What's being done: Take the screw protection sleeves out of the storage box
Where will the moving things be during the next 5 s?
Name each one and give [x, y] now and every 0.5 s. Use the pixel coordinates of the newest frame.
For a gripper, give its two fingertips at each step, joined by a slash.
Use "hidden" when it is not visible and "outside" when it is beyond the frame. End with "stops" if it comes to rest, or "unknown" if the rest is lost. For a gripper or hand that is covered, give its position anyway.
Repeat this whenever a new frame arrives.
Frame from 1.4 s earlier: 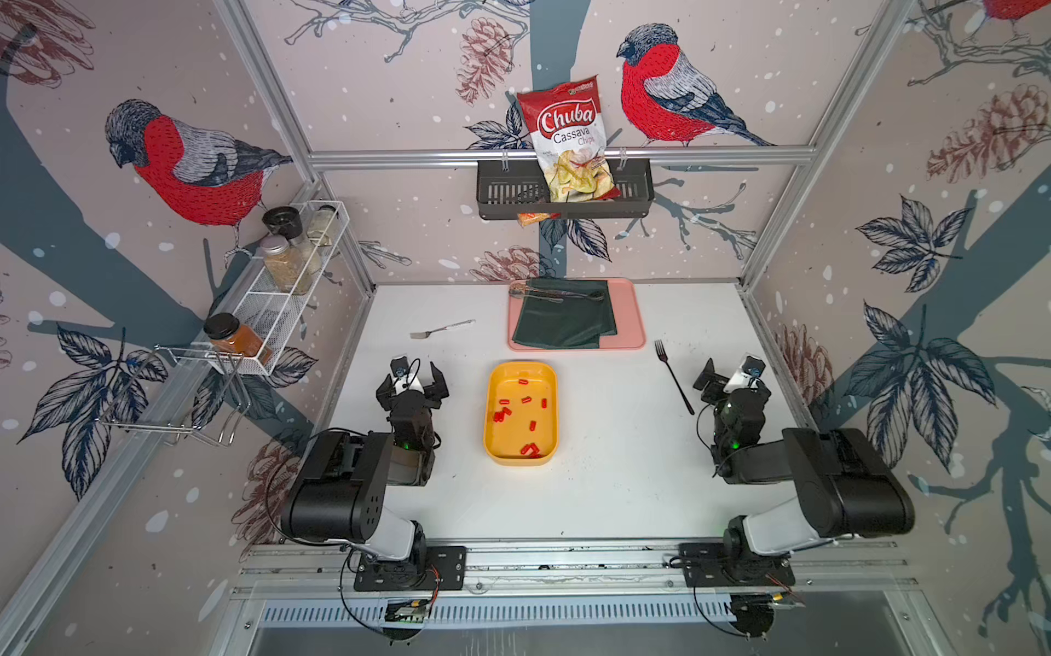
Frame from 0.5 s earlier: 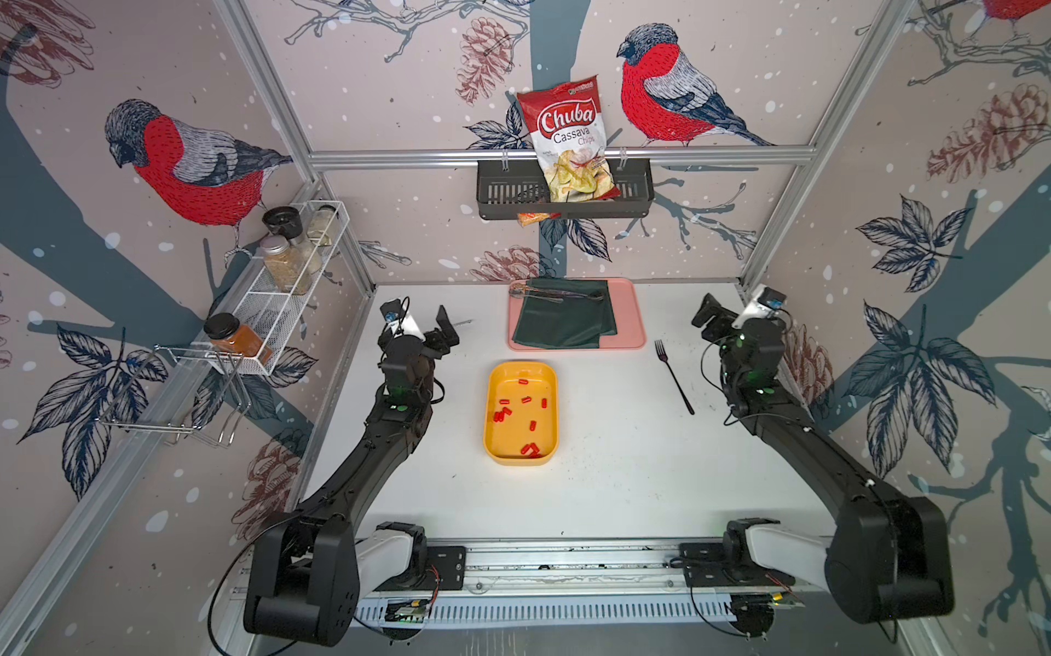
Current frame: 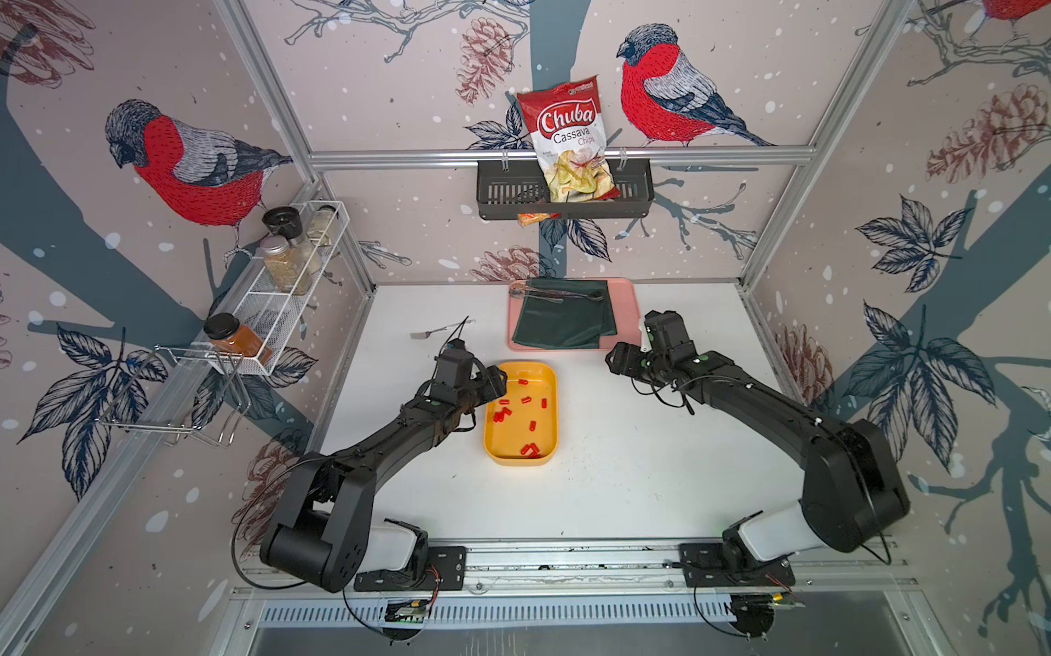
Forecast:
yellow storage box: [521, 412] [537, 414] [553, 416] stops
red screw sleeve: [525, 400] [538, 401] [550, 402] [554, 402] [553, 404] [552, 405] [552, 406] [552, 407] [552, 408] [552, 408] [624, 408]
red screw sleeve: [504, 402] hidden hidden hidden hidden [532, 408] [532, 408] [532, 408] [532, 408] [532, 408] hidden
red screw sleeve: [544, 403] hidden hidden hidden hidden hidden hidden hidden hidden [575, 403] [575, 403]
red screw sleeve: [532, 426] [553, 427] [574, 428] stops
red screw sleeve: [504, 412] hidden hidden hidden hidden [532, 413] [532, 413] [532, 413] [532, 413] [532, 413] hidden
robot's left gripper: [481, 385]/[504, 375] [511, 412]/[535, 401] [524, 411]/[549, 401] [497, 410]/[526, 397] [489, 431]/[518, 419] [479, 432]/[508, 421] [478, 431]/[508, 421] [484, 429]/[513, 419] [481, 434]/[510, 424] [478, 432]/[508, 423] [495, 407]/[525, 401]
robot's right gripper: [607, 358]/[634, 367] [592, 380]/[619, 387] [576, 399]/[603, 401] [559, 400]/[580, 403] [543, 397]/[559, 403] [547, 399]/[559, 403] [550, 396]/[551, 397] [541, 397]/[555, 399] [544, 407]/[556, 408] [550, 406]/[550, 406] [634, 394]/[636, 394]

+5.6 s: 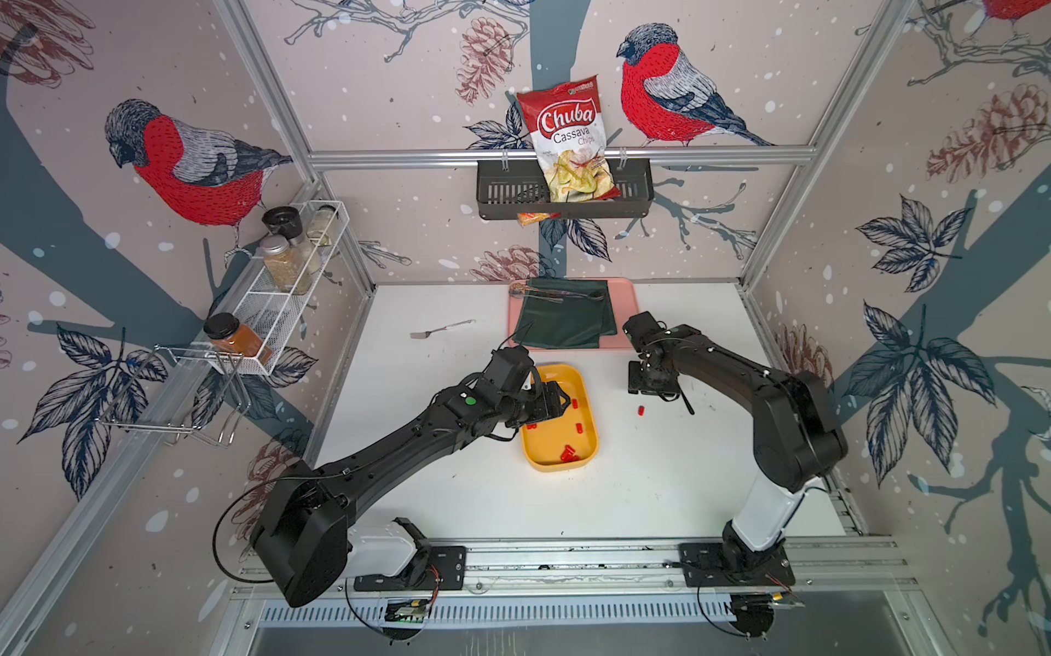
robot's left gripper: [541, 409]/[569, 401] [566, 439]/[583, 433] [570, 434]/[582, 430] [574, 429]/[584, 427] [581, 427]/[582, 426] [506, 382]/[506, 382] [479, 415]/[479, 415] [476, 406]/[492, 405] stops
robot's right gripper: [635, 390]/[656, 392] [614, 396]/[634, 400] [594, 404]/[612, 408] [592, 405]/[609, 409] [593, 402]/[610, 406] [590, 386]/[606, 391] [579, 388]/[597, 391] [563, 388]/[581, 389] [565, 401]/[582, 398] [565, 407]/[579, 405] [571, 408]/[582, 406]

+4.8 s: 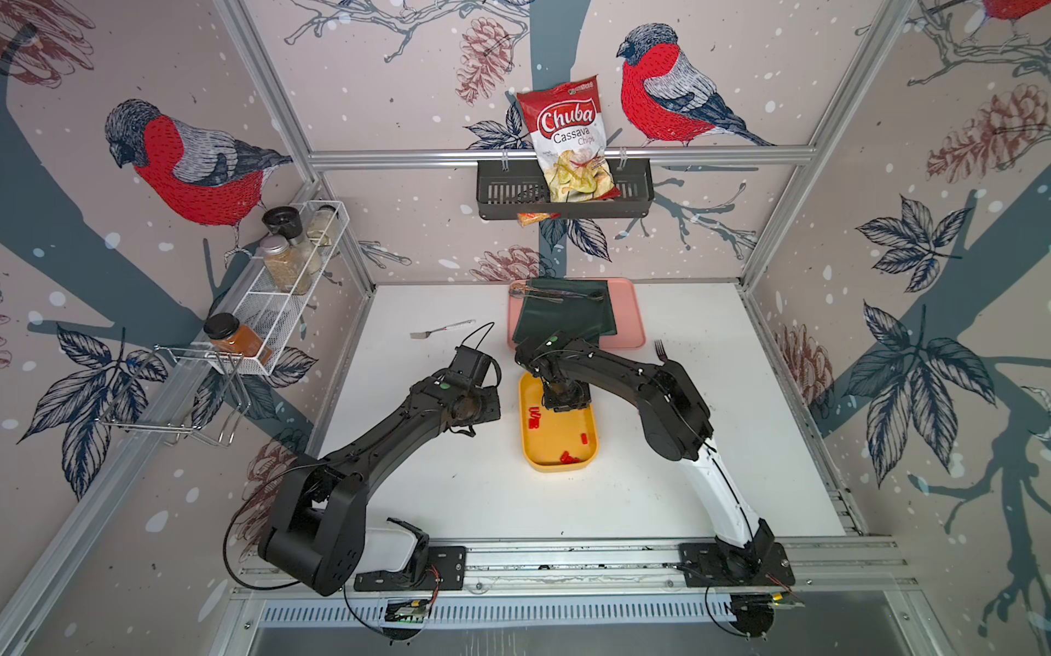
robot's left gripper: [479, 411]/[496, 407] [479, 413]/[496, 410] [479, 412]/[496, 409] [485, 412]/[502, 409] [486, 416]/[503, 413] [485, 418]/[502, 414] [485, 419]/[502, 416] [491, 416]/[508, 412] [512, 424]/[529, 421] [525, 433]/[541, 429] [522, 441]/[538, 437]
robot's right gripper: [568, 409]/[580, 407] [577, 406]/[581, 405] [566, 390]/[567, 390] [640, 408]/[641, 408] [621, 410]/[622, 410] [619, 411]/[620, 412] [620, 415]/[627, 416] [615, 397]/[632, 400] [573, 420]/[590, 420] [577, 440]/[593, 438] [586, 445]/[598, 443]

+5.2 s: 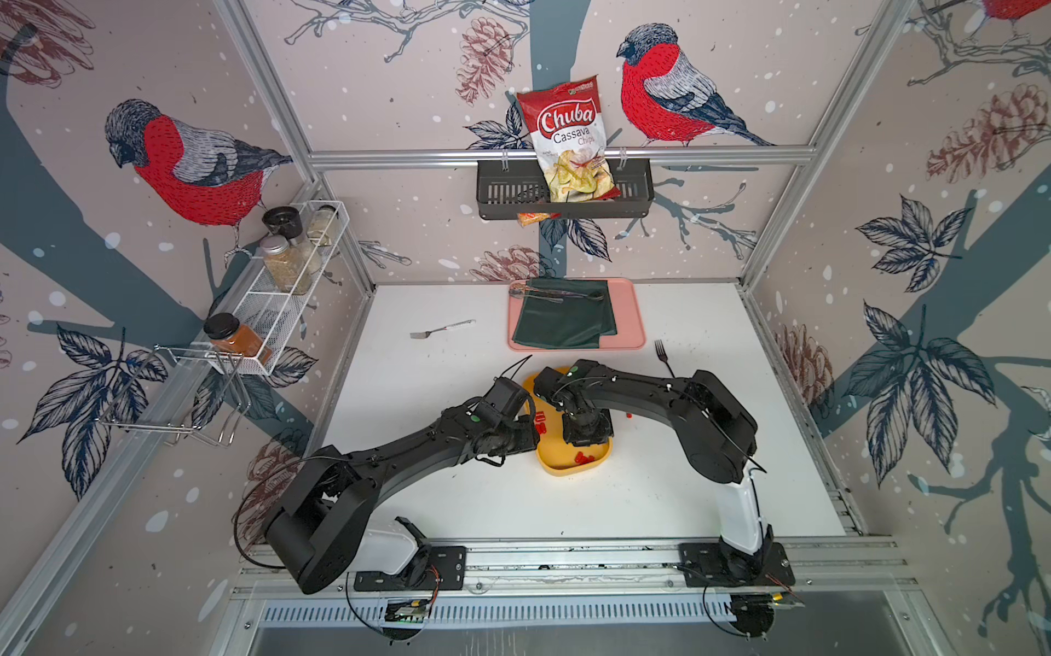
red screw sleeve: hidden hidden [591, 425] hidden hidden hidden hidden hidden hidden hidden [654, 408]
robot's left gripper: [522, 441]/[538, 438] [525, 436]/[540, 433] [528, 430]/[544, 427] [527, 428]/[543, 426] [526, 427]/[542, 425] [526, 424]/[541, 422] [520, 416]/[535, 415] [524, 404]/[542, 403] stops
robot's right gripper: [589, 444]/[597, 442] [587, 431]/[588, 431] [588, 417]/[592, 417] [583, 426]/[596, 426] [583, 422]/[595, 421] [593, 424]/[596, 424] [586, 408]/[587, 408] [659, 417]/[660, 417] [649, 407]/[650, 408] [647, 409]/[656, 411] [650, 396]/[664, 401]

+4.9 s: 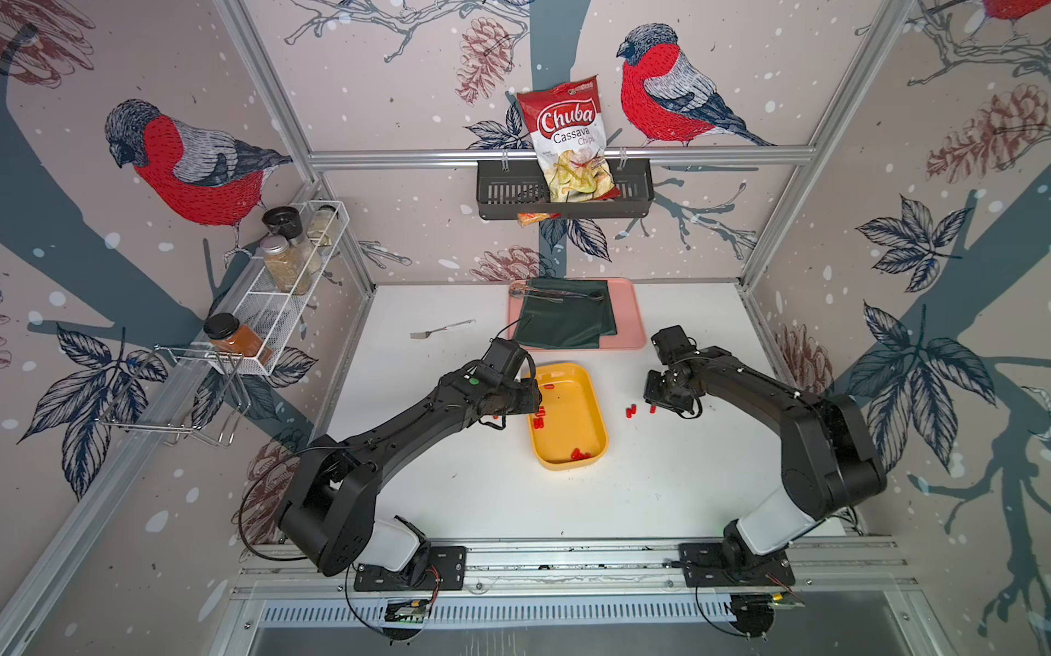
red screw sleeve: [540, 412] [540, 412] hidden hidden hidden hidden hidden hidden [481, 423] [481, 423] [488, 412]
robot's left gripper: [522, 400]/[541, 398] [544, 394]/[562, 394] [540, 406]/[551, 407] [537, 412]/[546, 414] [540, 413]/[542, 414] [545, 406]/[545, 406] [551, 393]/[551, 393] [505, 392]/[506, 392] [481, 422]/[481, 422] [481, 419]/[481, 419] [478, 410]/[485, 404]
robot's right gripper: [649, 399]/[663, 404] [625, 393]/[639, 397] [624, 405]/[637, 410] [622, 404]/[635, 408] [619, 407]/[632, 411] [617, 407]/[628, 410] [619, 408]/[631, 411] [620, 410]/[632, 413] [614, 409]/[626, 411] stops

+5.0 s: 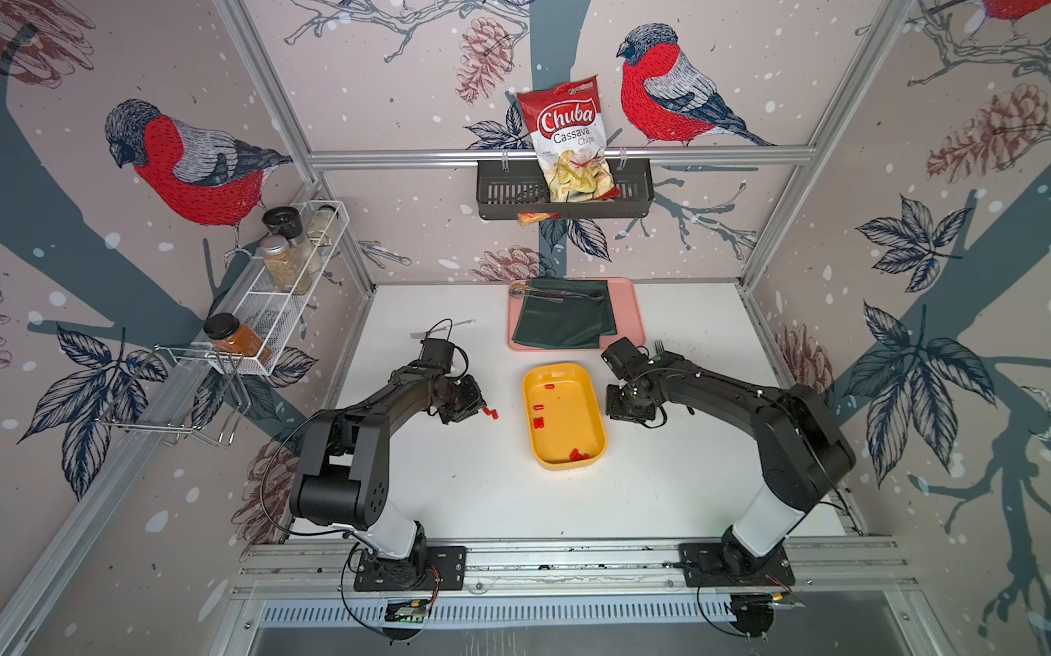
robot's left gripper: [478, 410]/[485, 404] [476, 412]/[485, 406] [481, 414]/[491, 407] [480, 412]/[489, 406] [485, 409]/[486, 409] [485, 417]/[486, 417] [480, 416]/[488, 412] [513, 386]/[526, 383] [551, 417]/[563, 417] [546, 416]/[556, 416] [539, 420]/[548, 421]
robot's right gripper: [612, 415]/[624, 417] [612, 417]/[623, 418] [610, 418]/[622, 419] [613, 418]/[624, 420] [614, 418]/[625, 420] [614, 419]/[625, 421] [615, 421]/[626, 422] [617, 418]/[629, 419] [632, 417]/[644, 420] [639, 423]/[651, 426] [638, 424]/[651, 427]

